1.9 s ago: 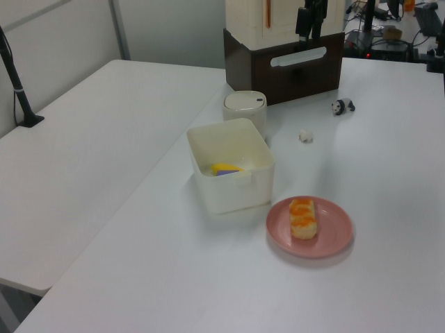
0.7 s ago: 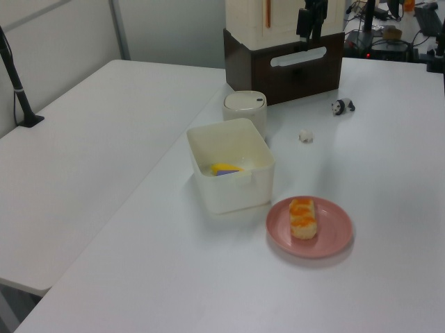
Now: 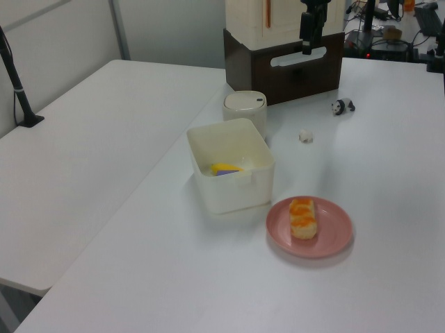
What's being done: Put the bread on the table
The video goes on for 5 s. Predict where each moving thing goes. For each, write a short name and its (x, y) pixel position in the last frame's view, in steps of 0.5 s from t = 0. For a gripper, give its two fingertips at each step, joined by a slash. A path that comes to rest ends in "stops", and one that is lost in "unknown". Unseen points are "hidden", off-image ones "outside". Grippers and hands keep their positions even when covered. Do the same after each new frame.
gripper: (317, 43)/(307, 55) (317, 47)/(307, 59) (317, 52)/(308, 64) (312, 77)/(298, 91) (329, 112)/(310, 126) (332, 145)/(308, 160) (322, 187)/(295, 204) (317, 199)/(290, 215) (318, 206)/(293, 222) (313, 212)/(297, 223) (305, 214)/(301, 217)

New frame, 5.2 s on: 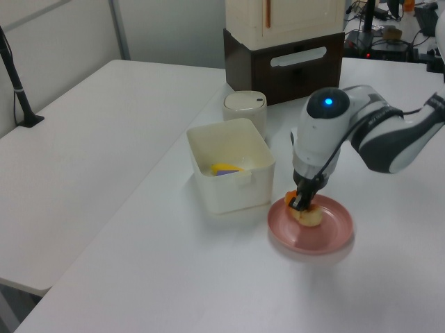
golden bread roll: (304, 209) (315, 172) (314, 143) (314, 142) (317, 158) (320, 166) stops
gripper: (304, 207)/(303, 209) (317, 170)/(316, 173) (314, 135)/(314, 137) (315, 142)/(315, 144) (318, 156)/(318, 158) (319, 148)/(317, 165) (312, 112)/(305, 133) (312, 72)/(301, 87) (309, 51)/(294, 61) (316, 38)/(300, 47) (314, 39)/(299, 48)

